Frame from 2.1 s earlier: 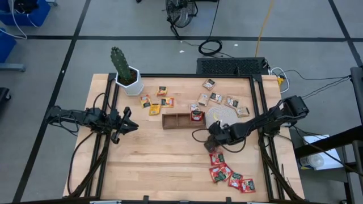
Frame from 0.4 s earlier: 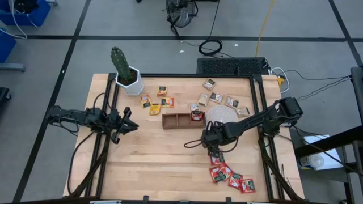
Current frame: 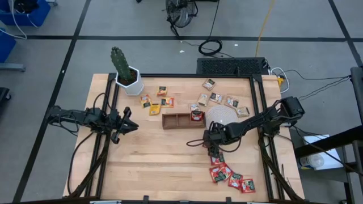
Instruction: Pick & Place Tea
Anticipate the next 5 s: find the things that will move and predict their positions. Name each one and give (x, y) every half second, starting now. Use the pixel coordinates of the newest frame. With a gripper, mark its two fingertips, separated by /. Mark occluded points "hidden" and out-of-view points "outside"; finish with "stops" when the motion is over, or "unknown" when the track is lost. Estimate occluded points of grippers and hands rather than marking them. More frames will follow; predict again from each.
red tea packet: (209, 144) (209, 143) hidden hidden (197, 117) (196, 116) (195, 116) (196, 116) (196, 116) hidden hidden
robot's right gripper: (209, 148)/(211, 137) (211, 147)/(213, 139) (211, 145)/(212, 143) (201, 139)/(201, 138) (197, 117)/(197, 117) (193, 116)/(194, 115) (192, 115)/(194, 113) (192, 115)/(195, 111) (191, 116)/(193, 112) (193, 124)/(191, 118) (193, 122)/(191, 116)

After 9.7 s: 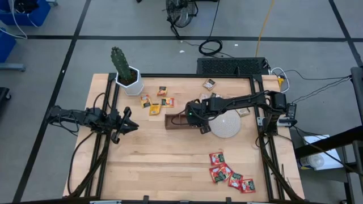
robot's right gripper: (195, 122)/(194, 117) (196, 121)/(194, 118) (195, 119)/(195, 119) (195, 119)/(195, 119) (195, 117)/(195, 117) (195, 115)/(195, 115) (195, 117)/(195, 117) (195, 115)/(195, 115) (192, 116)/(193, 114) (195, 118)/(197, 113) (213, 160)/(213, 150)

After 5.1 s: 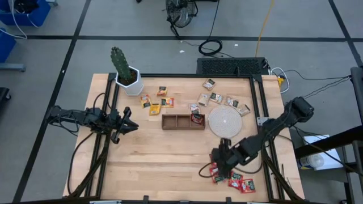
red tea packet: (217, 174) (217, 174) (217, 174) (217, 174) (209, 167) (199, 157) stops
red tea packet: (224, 172) hidden hidden hidden hidden (203, 158) (201, 156) stops
robot's right gripper: (216, 167)/(217, 157) (221, 177)/(222, 168) (224, 183)/(225, 174) (228, 188)/(230, 180) (215, 185)/(216, 178) (199, 164)/(199, 156) (212, 150)/(215, 145) (214, 160)/(216, 156) (215, 161)/(215, 161) (216, 165)/(216, 165) (239, 167)/(239, 167)

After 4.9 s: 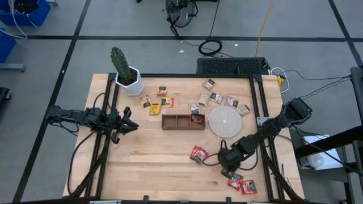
red tea packet: hidden hidden hidden (219, 155) (219, 155) (216, 161) (216, 163) hidden hidden hidden (212, 165)
robot's right gripper: (233, 168)/(233, 168) (248, 150)/(248, 150) (224, 141)/(224, 141) (213, 149)/(213, 149) (218, 146)/(218, 146) (225, 164)/(225, 164) (211, 171)/(211, 170) (209, 178)/(204, 167) (221, 166)/(219, 156) (221, 168)/(219, 158) (217, 167)/(215, 158)

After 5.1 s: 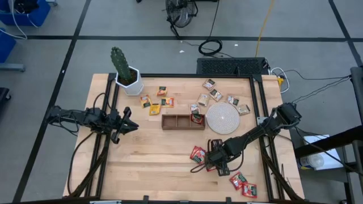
red tea packet: (212, 164) (211, 164) (210, 153) (199, 136) (190, 122) (192, 122) (194, 121) (196, 119) stops
robot's right gripper: (218, 166)/(217, 158) (221, 162)/(221, 162) (214, 151)/(214, 151) (200, 125)/(200, 125) (194, 121)/(194, 121) (196, 120)/(197, 120) (195, 121)/(198, 118) (194, 123)/(197, 120) (197, 122)/(199, 118) (198, 127)/(198, 127) (197, 127)/(197, 127)

